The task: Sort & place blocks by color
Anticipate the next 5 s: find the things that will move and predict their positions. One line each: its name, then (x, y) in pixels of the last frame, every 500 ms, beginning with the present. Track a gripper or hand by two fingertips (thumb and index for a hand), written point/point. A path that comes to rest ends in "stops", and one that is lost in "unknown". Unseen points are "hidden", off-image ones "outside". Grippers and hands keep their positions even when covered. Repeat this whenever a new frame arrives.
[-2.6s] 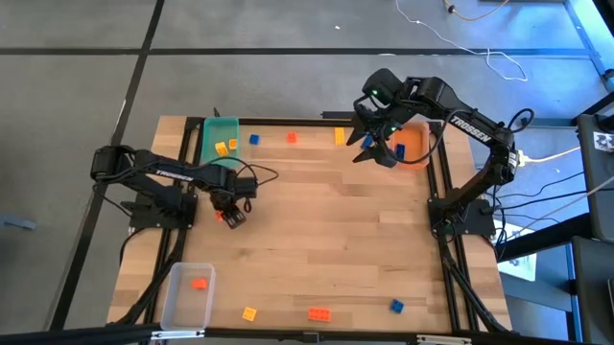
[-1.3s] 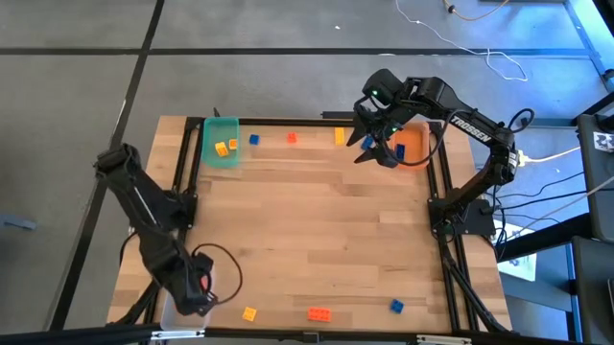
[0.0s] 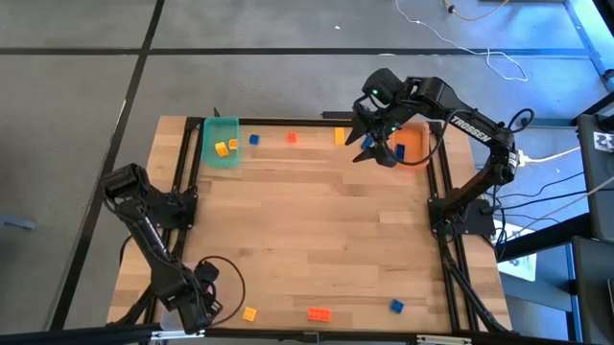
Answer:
robot's left gripper: (194, 293)/(203, 302) (194, 294)/(202, 301) (197, 293)/(204, 299) (194, 292)/(202, 299) (195, 292)/(204, 299) (219, 260)/(227, 266) (228, 235)/(236, 243) (232, 227)/(240, 234) (233, 226)/(240, 234) stops
robot's right gripper: (353, 162)/(346, 146) (353, 162)/(346, 146) (353, 163)/(346, 146) (353, 163)/(346, 146) (352, 162)/(345, 146) (349, 159)/(342, 142) (376, 184)/(375, 171) (414, 226)/(411, 214) (428, 253)/(427, 240) (421, 284)/(415, 269) (406, 307)/(404, 290)

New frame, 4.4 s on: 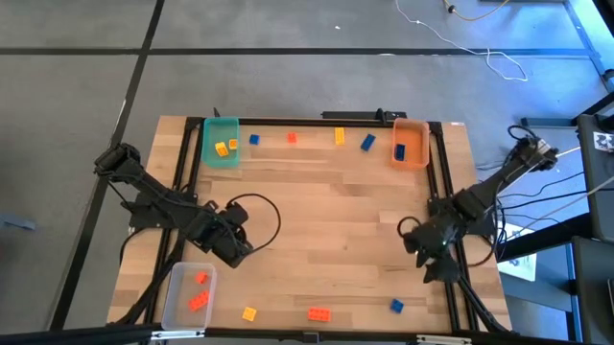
robot's left gripper: (234, 224)/(241, 233) (237, 225)/(243, 234) (239, 226)/(244, 236) (241, 226)/(245, 236) (241, 226)/(246, 236) (241, 226)/(246, 236) (241, 226)/(246, 236) (241, 226)/(245, 236) (258, 213)/(262, 224) (281, 186)/(285, 196) (294, 171)/(298, 181)
robot's right gripper: (425, 283)/(418, 268) (410, 302)/(407, 285) (395, 318)/(395, 301) (396, 311)/(400, 293) (395, 314)/(401, 298) (396, 311)/(403, 295) (396, 301)/(400, 294) (391, 266)/(397, 259) (396, 191)/(405, 187) (403, 148)/(411, 144) (404, 144)/(412, 141)

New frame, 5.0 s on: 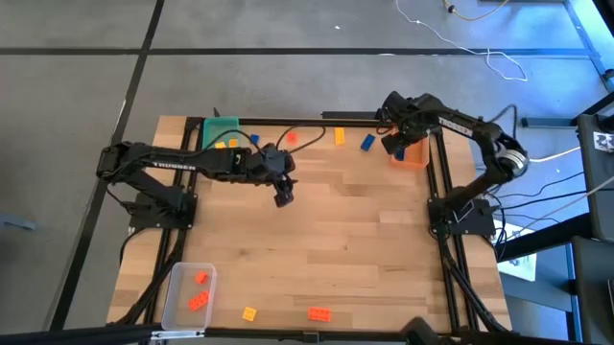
small blue brick: hidden hidden hidden (401, 144) hidden hidden hidden hidden hidden (403, 159) (403, 159)
robot's right gripper: (404, 144)/(412, 141) (398, 150)/(406, 144) (393, 142)/(409, 133) (390, 151)/(405, 145) (385, 146)/(397, 136) (358, 137)/(372, 133) (358, 147)/(373, 145) (364, 152)/(380, 147) (362, 150)/(378, 147) (347, 141)/(363, 145) (350, 133)/(365, 140)

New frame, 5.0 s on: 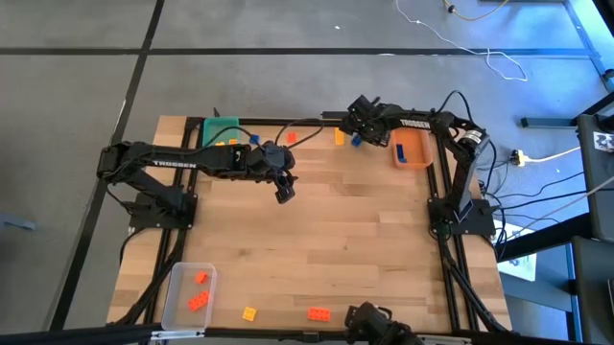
long blue brick: (358, 139) (357, 140) hidden hidden hidden hidden hidden hidden hidden hidden (412, 150)
robot's right gripper: (350, 133)/(365, 140) (351, 139)/(366, 145) (357, 150)/(373, 152) (356, 146)/(372, 148) (355, 145)/(371, 148) (356, 143)/(372, 146) (360, 140)/(368, 142) (354, 148)/(361, 146) (375, 137)/(382, 134) (407, 136)/(415, 134) (407, 148)/(414, 146)

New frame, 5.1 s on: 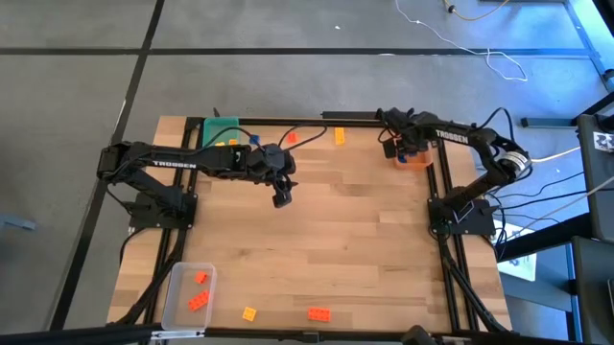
robot's left gripper: (295, 173)/(298, 183) (295, 173)/(298, 183) (295, 173)/(298, 183) (295, 173)/(298, 183) (295, 173)/(297, 183) (285, 202)/(285, 212) (257, 260)/(254, 271) (236, 284)/(234, 296) (240, 288)/(236, 301) (250, 303)/(245, 315) (250, 311)/(244, 322)
robot's right gripper: (408, 150)/(415, 148) (405, 151)/(419, 148) (399, 155)/(412, 153) (397, 153)/(410, 152) (399, 154)/(413, 153) (388, 176)/(395, 167) (374, 233)/(373, 219) (360, 281)/(357, 266) (341, 291)/(337, 274) (336, 283)/(334, 266) (334, 281)/(334, 264)

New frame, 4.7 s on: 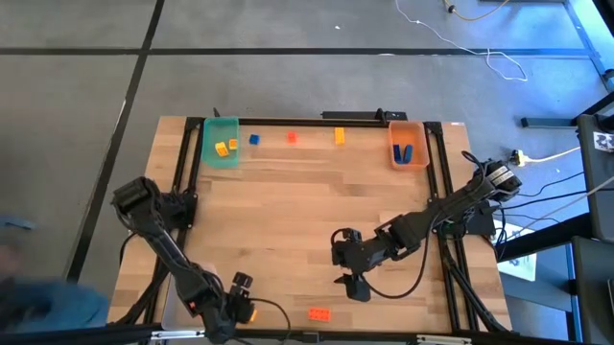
small yellow brick: (249, 313) (249, 313) hidden hidden hidden hidden hidden hidden (265, 291) hidden hidden
person's hand: outside (104, 90)/(112, 92) outside (323, 49)/(318, 56) (367, 43)/(360, 49) outside outside outside outside outside outside
robot's left gripper: (251, 306)/(245, 317) (250, 312)/(245, 324) (253, 313)/(248, 325) (252, 313)/(247, 325) (253, 311)/(248, 323) (256, 307)/(252, 319) (256, 307)/(253, 319) (258, 305)/(257, 314) (266, 264)/(269, 273) (243, 173)/(250, 177) (221, 138)/(230, 140)
robot's right gripper: (335, 283)/(334, 266) (334, 280)/(334, 263) (334, 280)/(334, 263) (336, 279)/(336, 262) (336, 279)/(336, 262) (337, 278)/(337, 262) (338, 277)/(338, 261) (338, 278)/(338, 261) (337, 274)/(338, 257) (338, 234)/(344, 218) (337, 205)/(344, 191)

